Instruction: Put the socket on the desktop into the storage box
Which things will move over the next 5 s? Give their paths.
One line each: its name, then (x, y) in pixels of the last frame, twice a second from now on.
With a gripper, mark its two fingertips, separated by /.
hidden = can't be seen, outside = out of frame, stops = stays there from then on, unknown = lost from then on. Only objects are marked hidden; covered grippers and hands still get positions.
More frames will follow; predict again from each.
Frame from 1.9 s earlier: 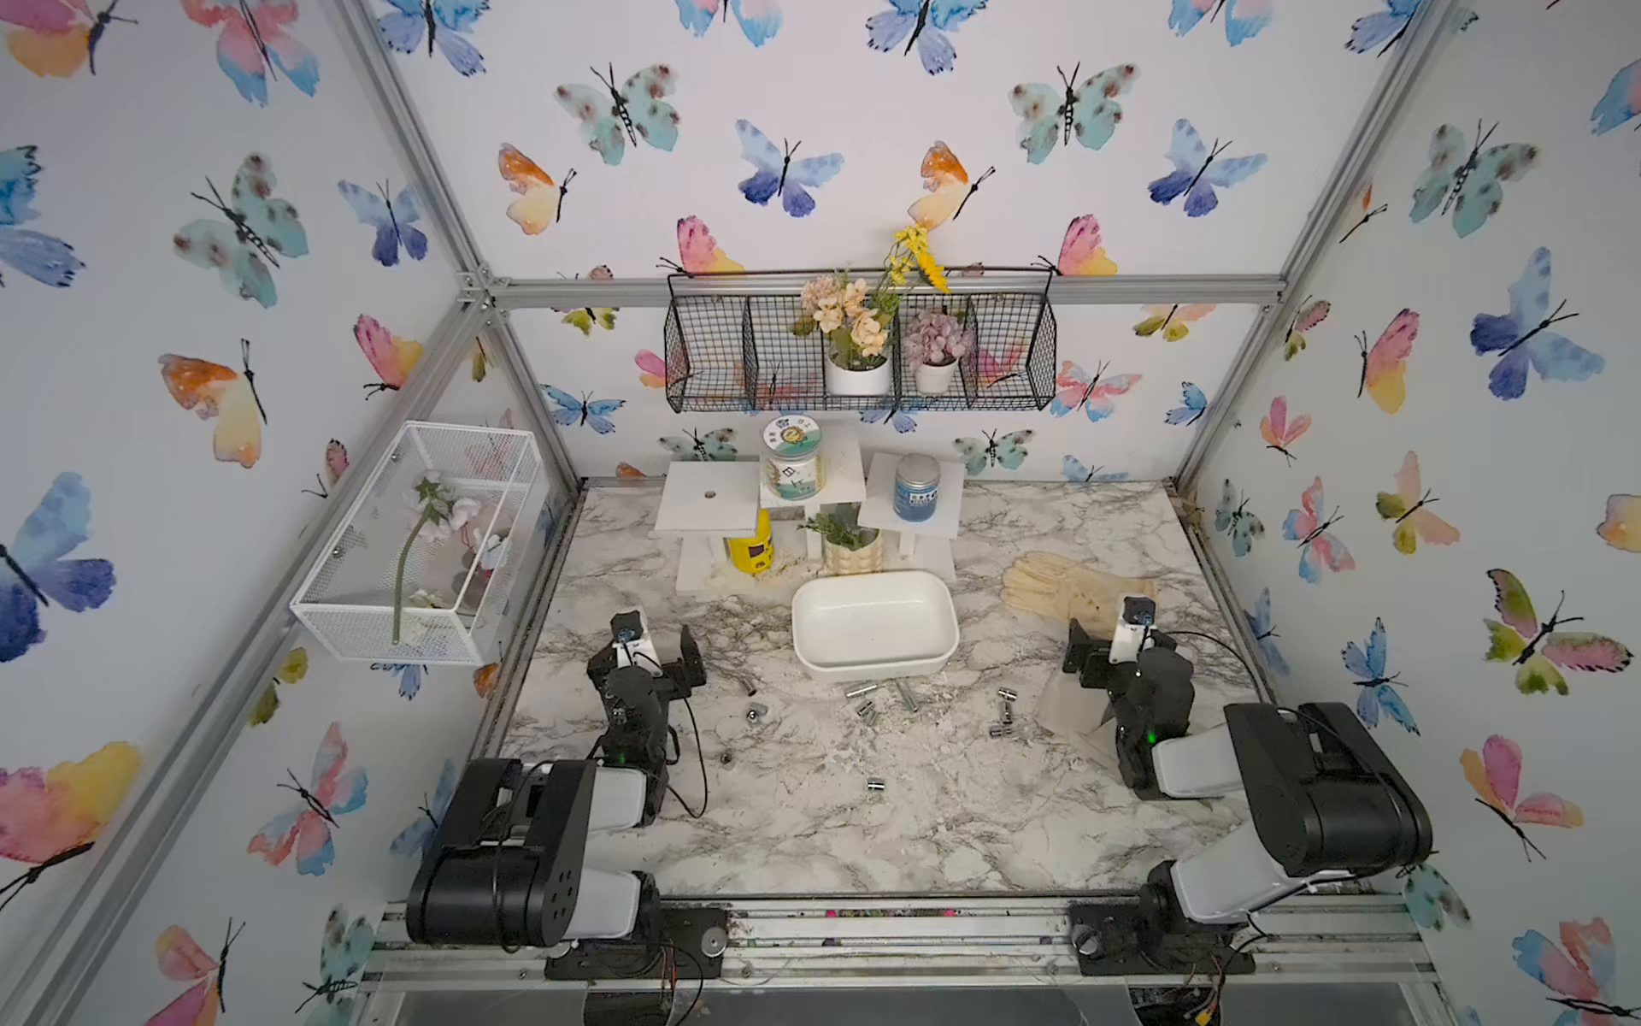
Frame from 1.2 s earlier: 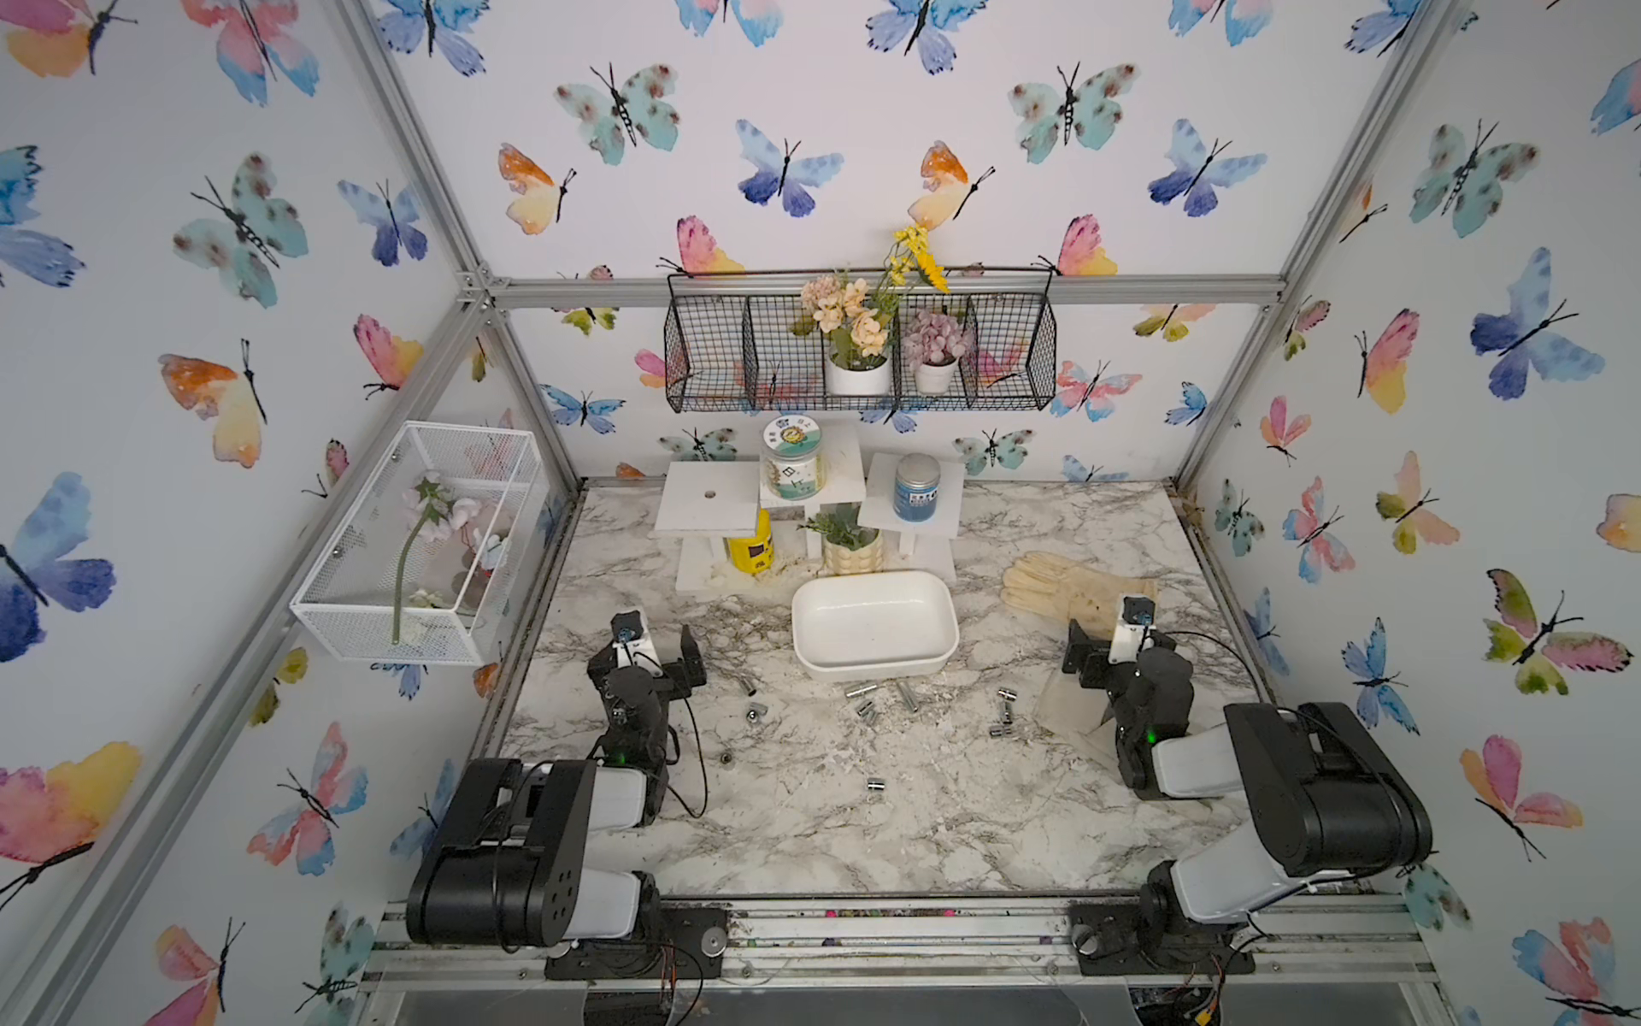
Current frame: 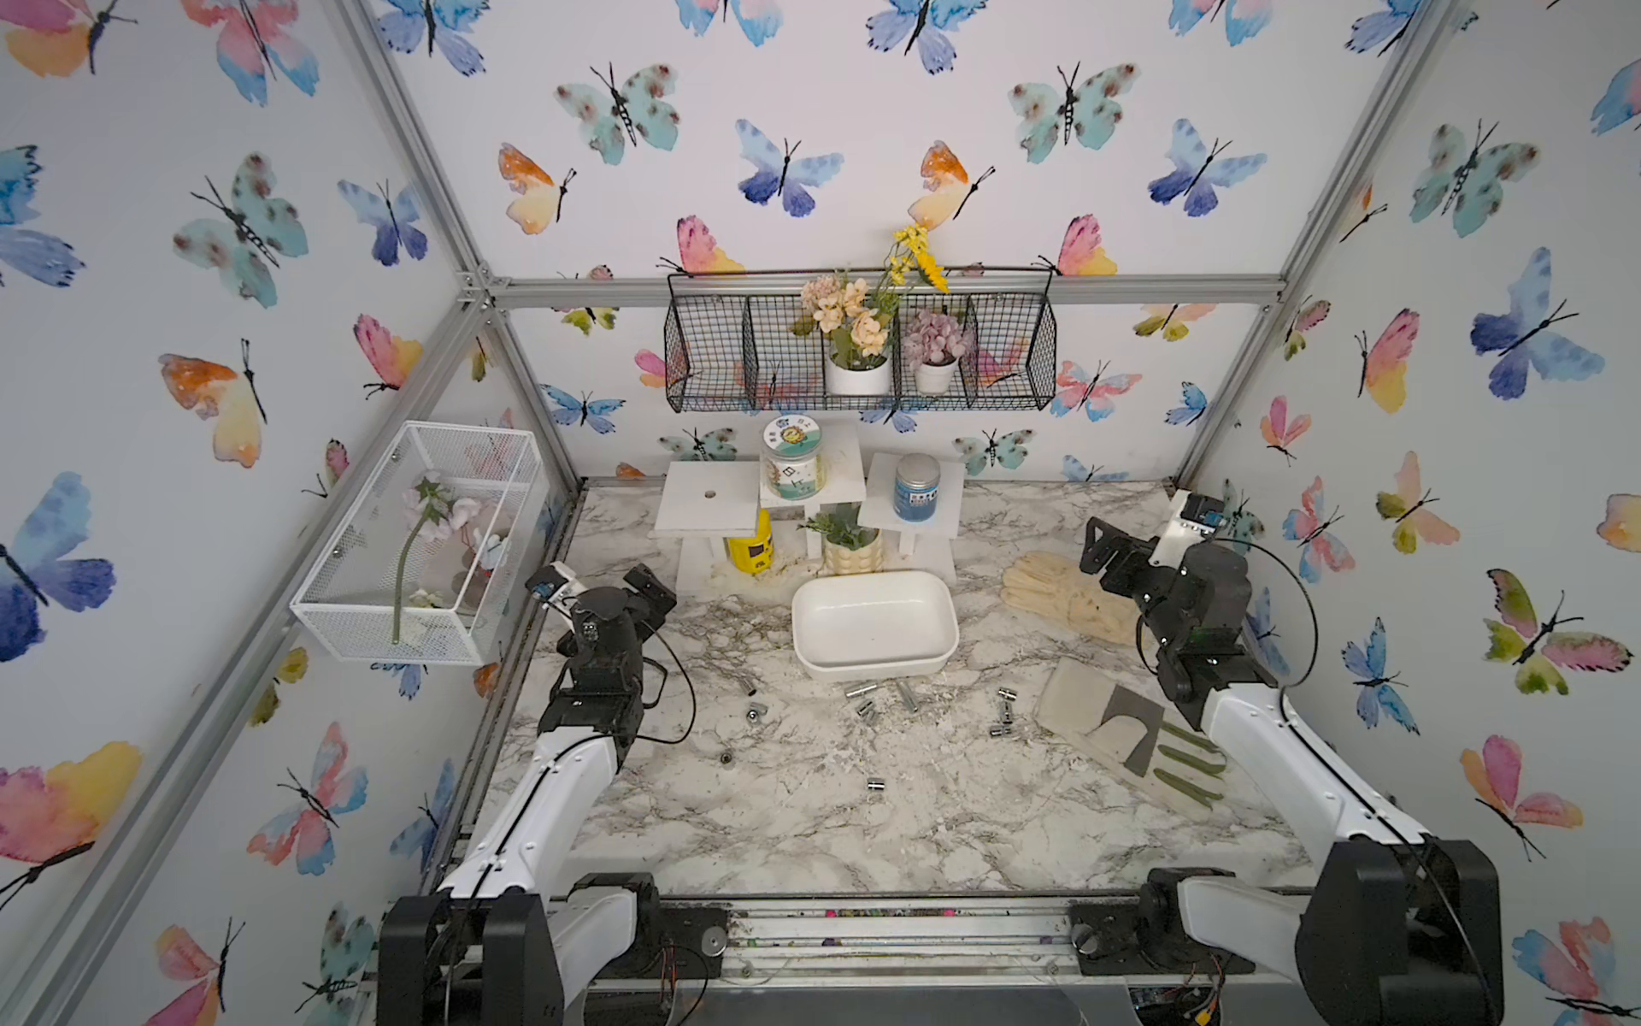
left gripper: (567, 618)/(641, 564) (728, 640)/(753, 599) (838, 686)/(845, 652) (881, 717)/(889, 686) (887, 721)/(895, 690) (886, 721)/(894, 690) (883, 723)/(890, 692) (882, 723)/(890, 693) (878, 719)/(884, 688) (856, 706)/(862, 673) (838, 706)/(841, 673)
right gripper: (1090, 518)/(1146, 564) (1053, 562)/(1084, 594) (1018, 612)/(1033, 632) (995, 655)/(1002, 668) (994, 669)/(999, 684) (993, 678)/(995, 694) (994, 684)/(995, 699) (997, 687)/(997, 700) (995, 677)/(995, 690) (974, 632)/(974, 644) (933, 624)/(933, 637)

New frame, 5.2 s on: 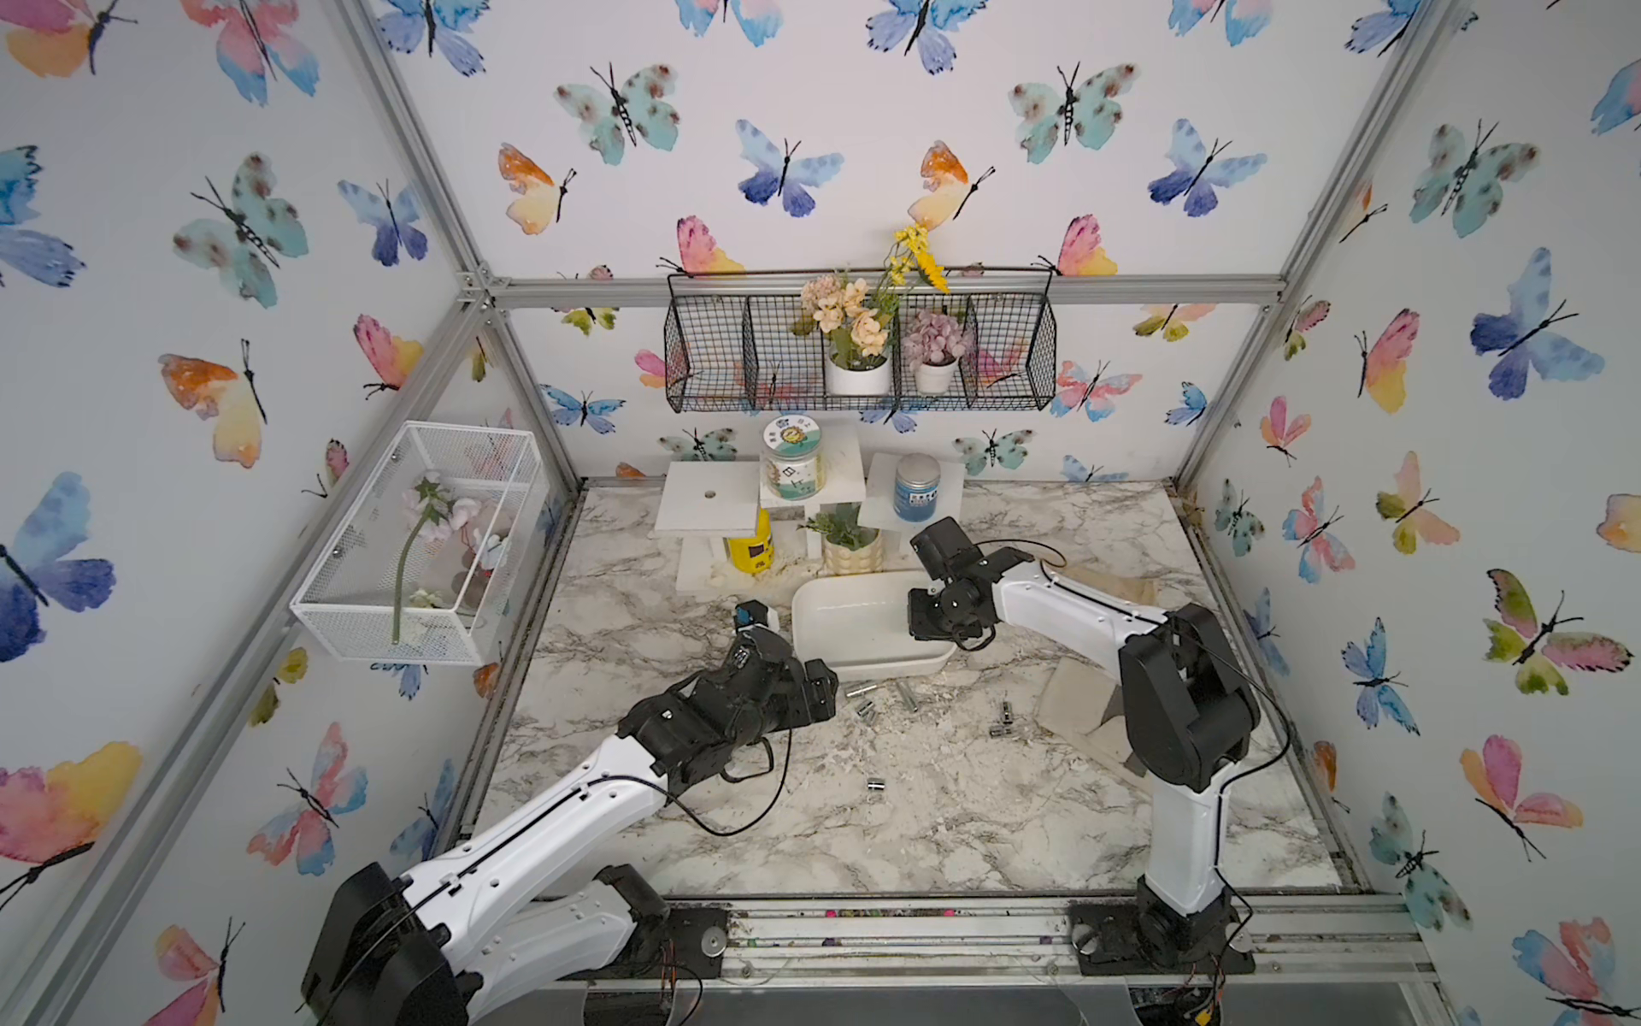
left gripper: (831, 708)/(833, 675) (829, 708)/(832, 675) (828, 708)/(831, 675) (856, 719)/(861, 687) (884, 729)/(891, 700) (905, 738)/(913, 710) (921, 746)/(929, 718) (928, 749)/(936, 721) (928, 749)/(936, 721) (928, 749)/(936, 721) (919, 739)/(926, 711)
right gripper: (915, 626)/(915, 639) (908, 625)/(908, 637) (900, 623)/(900, 636) (925, 640)/(926, 655) (949, 657)/(951, 675) (967, 677)/(970, 695) (982, 699)/(984, 717) stops

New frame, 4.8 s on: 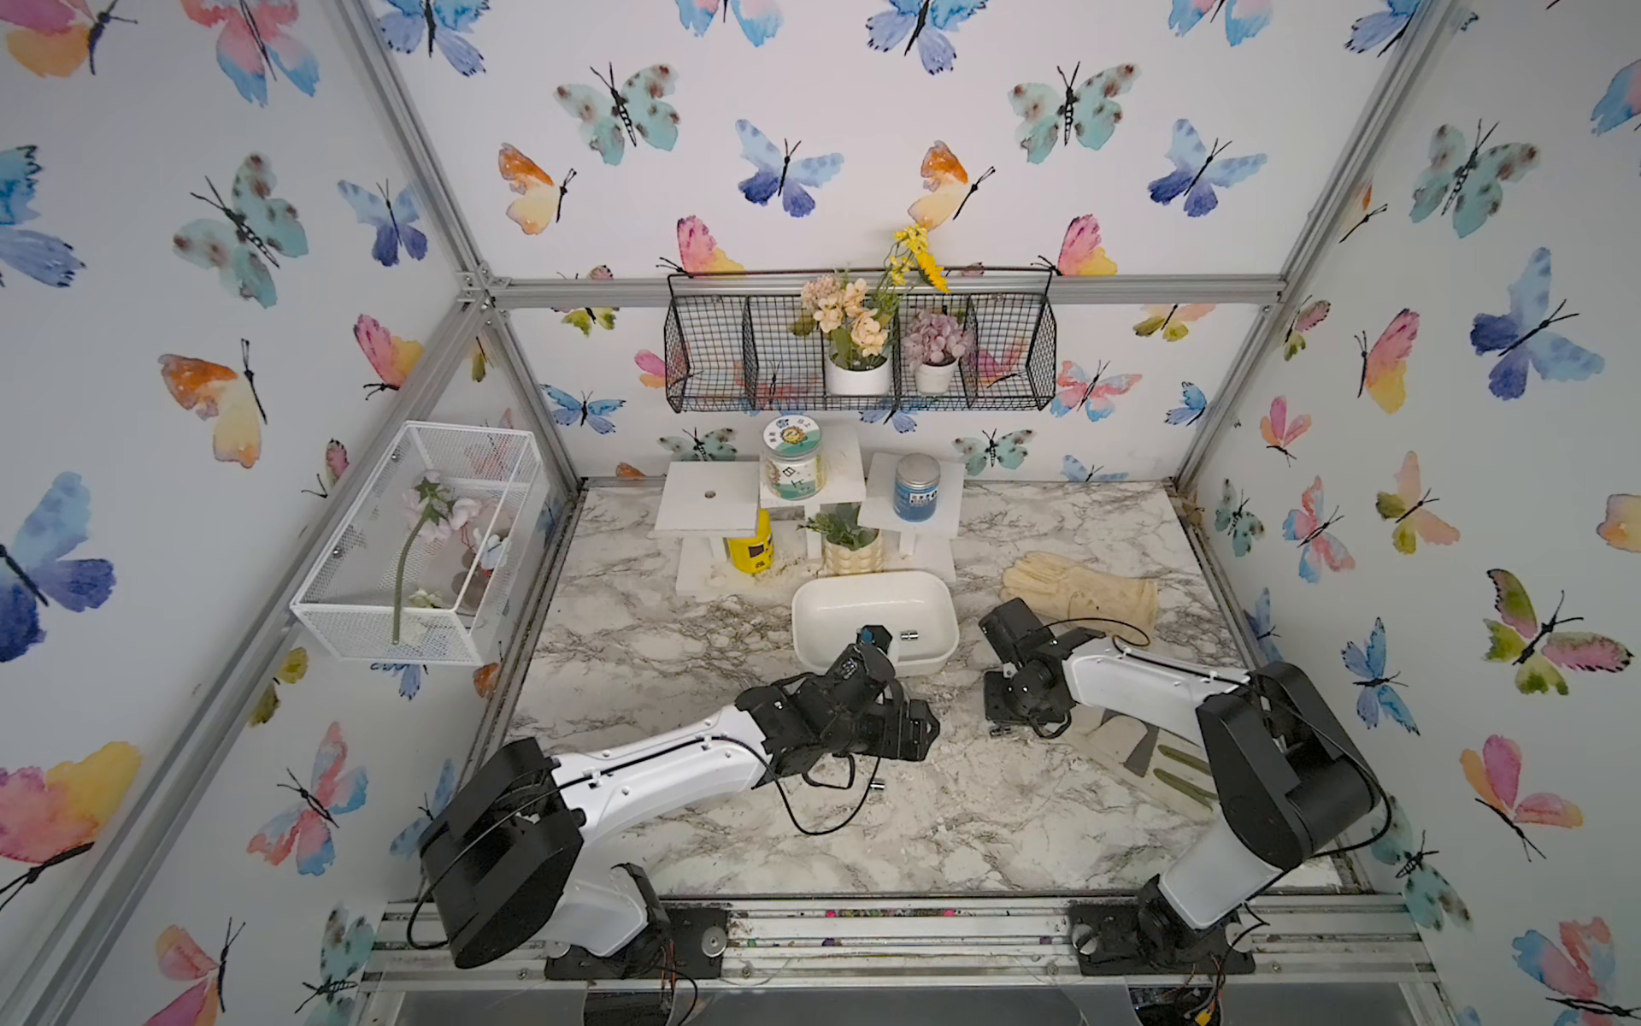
left gripper: (928, 749)/(936, 721) (904, 725)/(912, 697) (864, 708)/(870, 678) (833, 701)/(838, 668) (826, 704)/(831, 671) (826, 710)/(828, 677) (826, 713)/(828, 680) (826, 713)/(828, 680) (832, 698)/(835, 665) (849, 701)/(854, 669) (871, 711)/(878, 681)
right gripper: (995, 711)/(995, 723) (986, 687)/(988, 700) (972, 646)/(975, 659) (936, 624)/(939, 637) (916, 619)/(918, 632) (908, 623)/(911, 636) (908, 623)/(910, 639) (908, 613)/(910, 628) (918, 617)/(921, 633) (936, 635)/(940, 652) (957, 662)/(962, 680)

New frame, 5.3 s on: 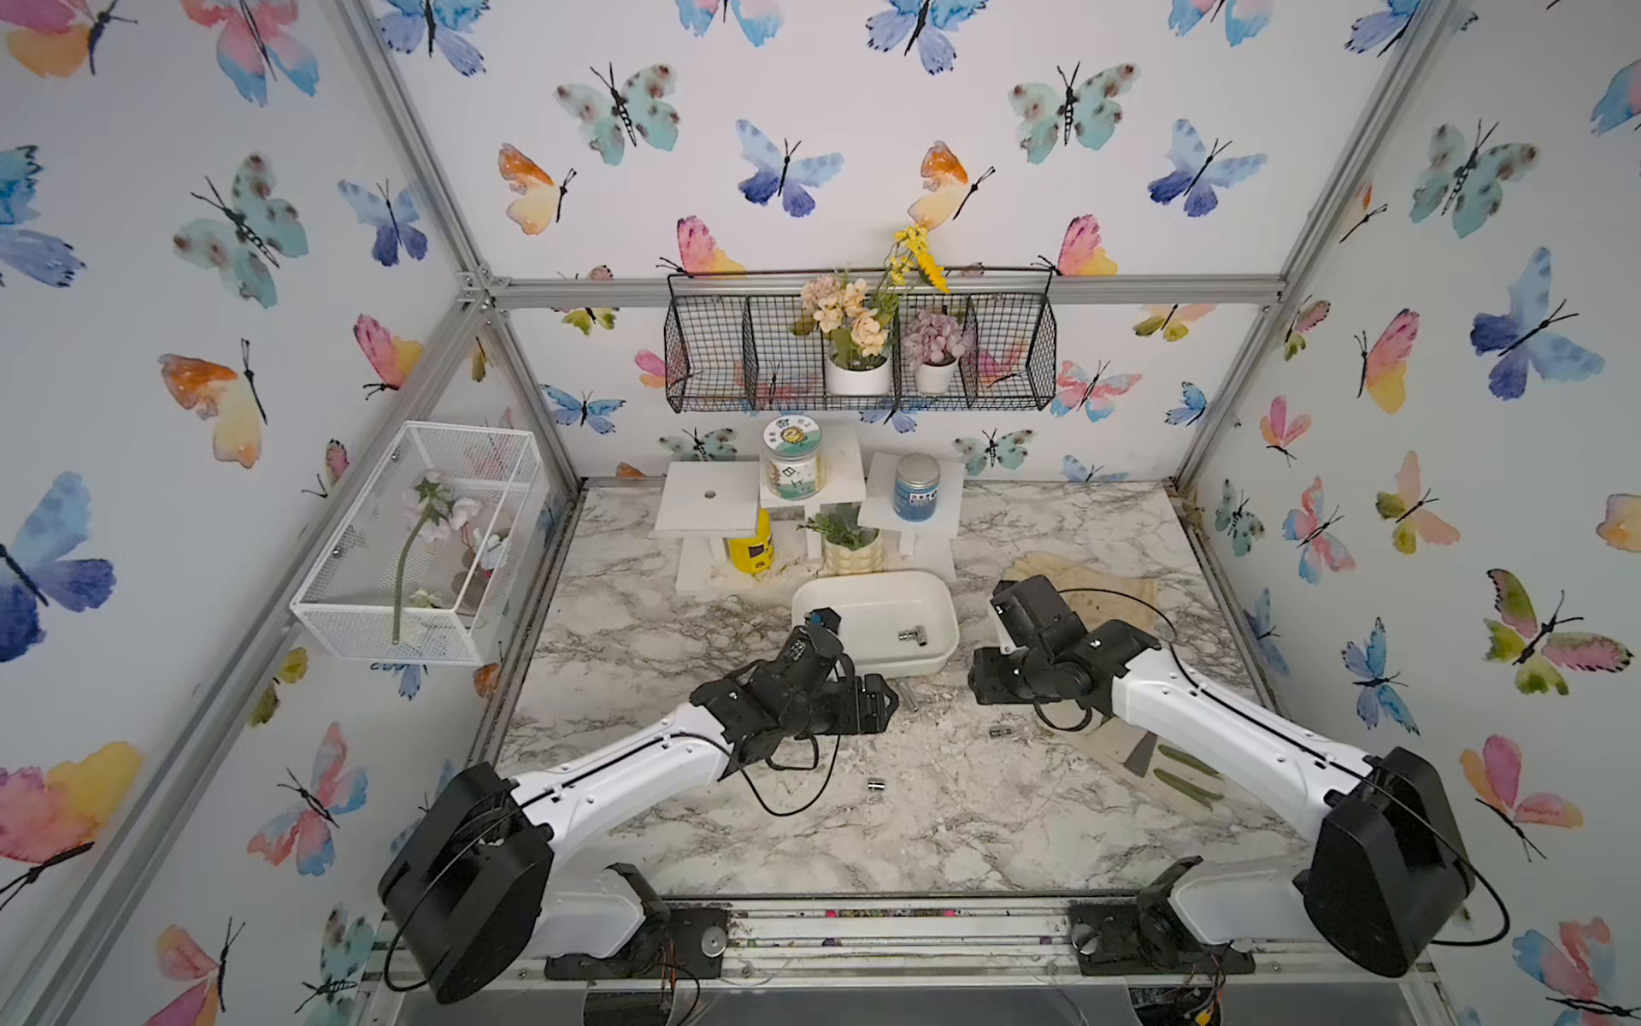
left gripper: (887, 721)/(895, 693) (901, 741)/(911, 715) (909, 748)/(919, 723) (913, 752)/(923, 726) (913, 752)/(923, 726) (914, 746)/(924, 720) (907, 728)/(916, 703) (884, 705)/(891, 677) (853, 690)/(859, 660) (818, 685)/(820, 654) (810, 685)/(813, 657)
right gripper: (972, 685)/(977, 703) (981, 714)/(986, 732) (984, 724)/(987, 742) (985, 730)/(987, 746) (985, 732)/(987, 746) (985, 729)/(987, 742) (983, 715)/(985, 728) (973, 686)/(976, 699) (948, 652)/(951, 665) (908, 628)/(910, 641) (882, 623)/(885, 636)

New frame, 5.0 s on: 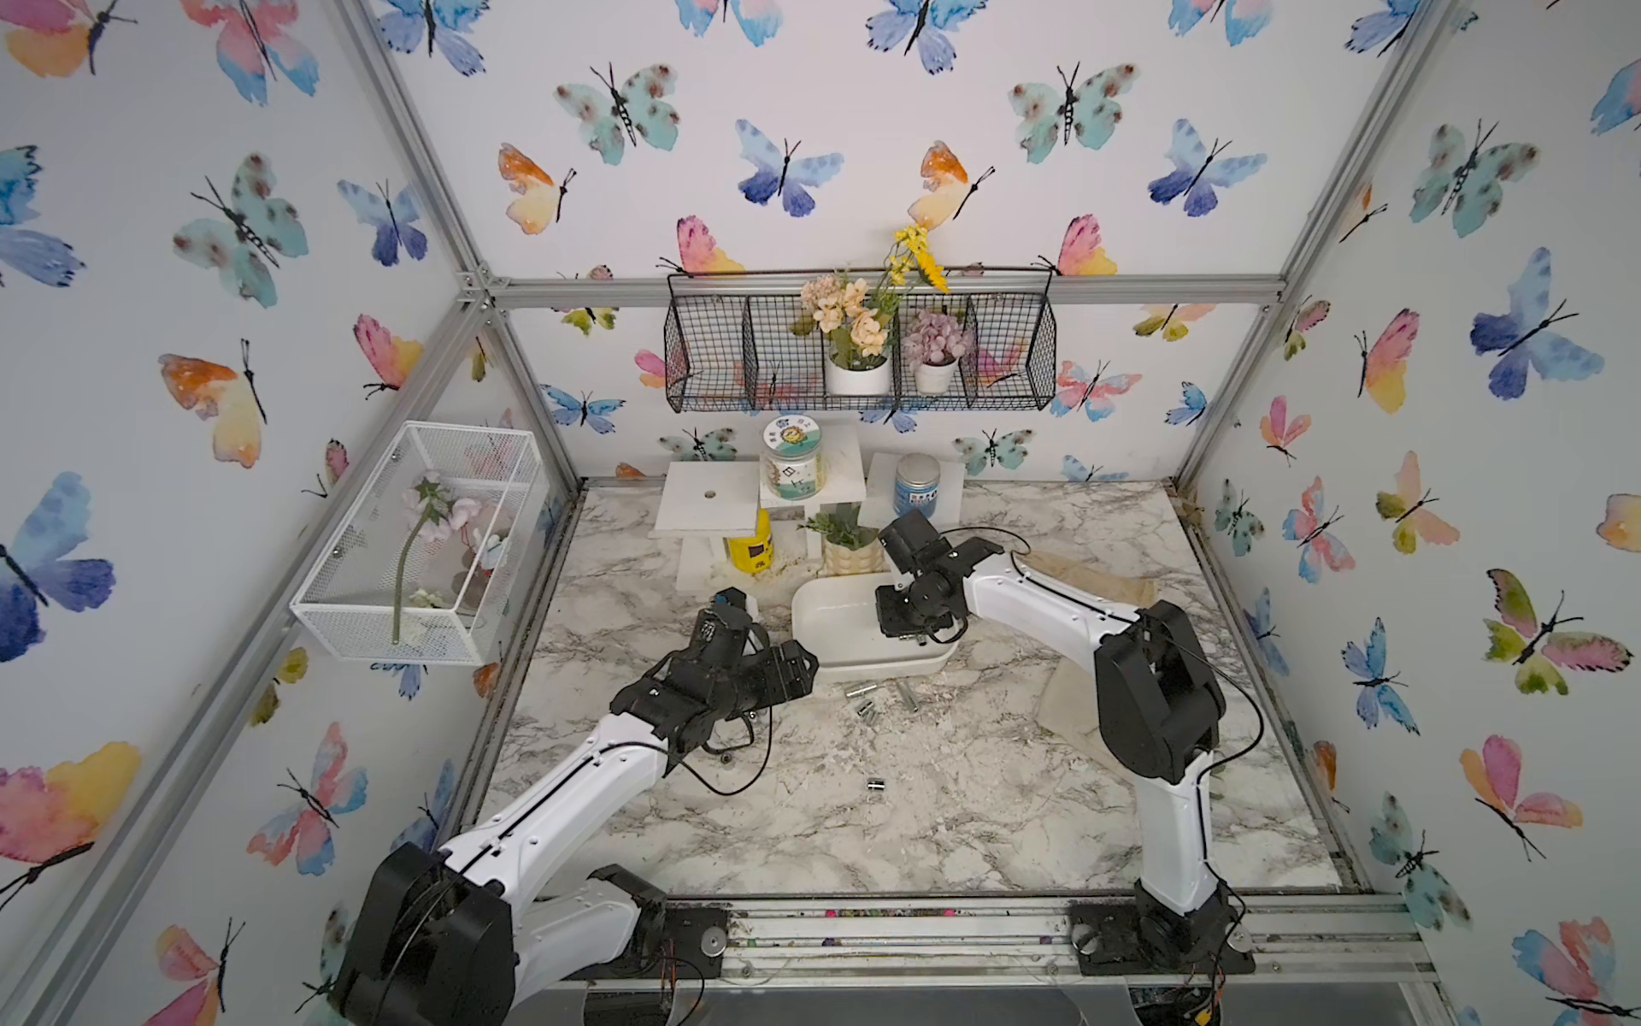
left gripper: (810, 685)/(813, 657) (805, 693)/(810, 664) (804, 693)/(808, 663) (802, 695)/(807, 664) (806, 700)/(812, 670) (832, 710)/(840, 682) (866, 721)/(876, 696) (862, 725)/(873, 698) (837, 725)/(845, 697) (820, 721)/(827, 691) (818, 721)/(826, 690)
right gripper: (882, 623)/(885, 636) (872, 628)/(874, 641) (867, 626)/(869, 639) (864, 628)/(868, 642) (876, 633)/(882, 648) (913, 657)/(918, 673) (951, 703)/(956, 720) (944, 712)/(949, 728) (913, 703)/(920, 720) (894, 694)/(902, 712) (894, 695)/(900, 711)

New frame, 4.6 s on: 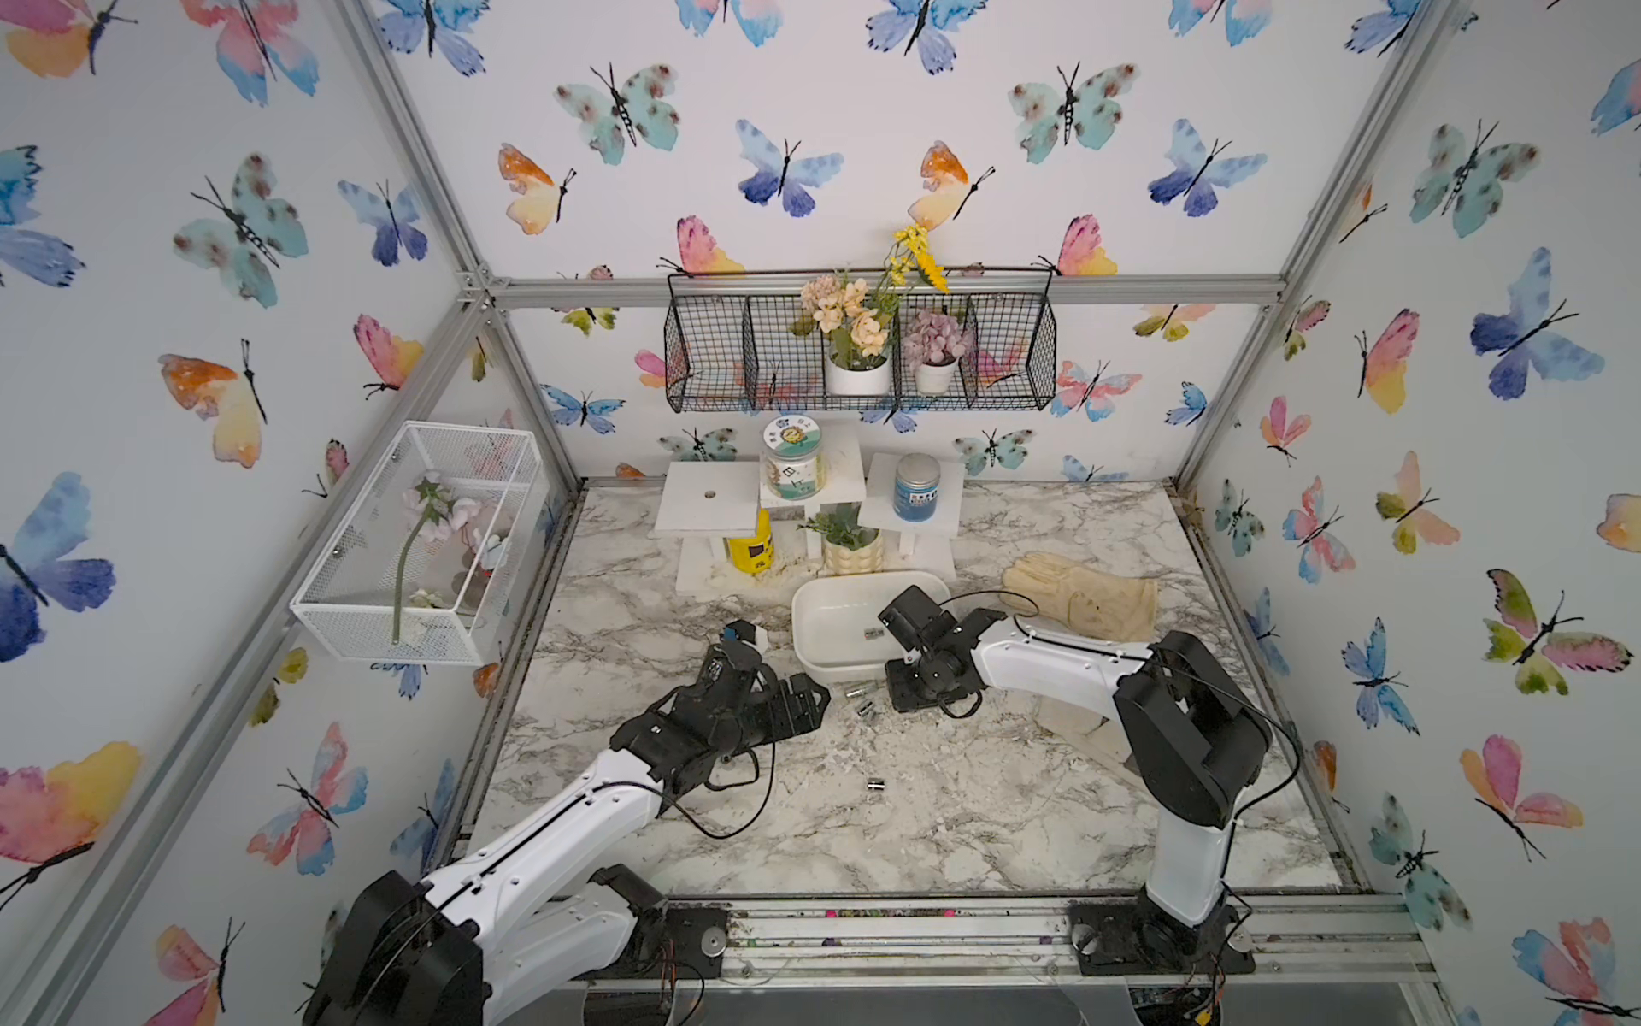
left gripper: (818, 721)/(826, 690) (818, 721)/(826, 690) (824, 713)/(831, 683) (833, 700)/(841, 672) (812, 694)/(819, 664) (797, 695)/(802, 664) (792, 703)/(797, 672) (790, 707)/(795, 676) (792, 710)/(797, 679) (801, 712)/(808, 682) (820, 717)/(828, 689)
right gripper: (892, 693)/(900, 711) (894, 696)/(900, 711) (904, 698)/(909, 711) (918, 698)/(923, 711) (884, 662)/(889, 675) (855, 639)/(860, 652) (836, 636)/(841, 649) (831, 638)/(838, 653) (837, 637)/(845, 654) (869, 660)/(877, 678) (906, 690)/(913, 708)

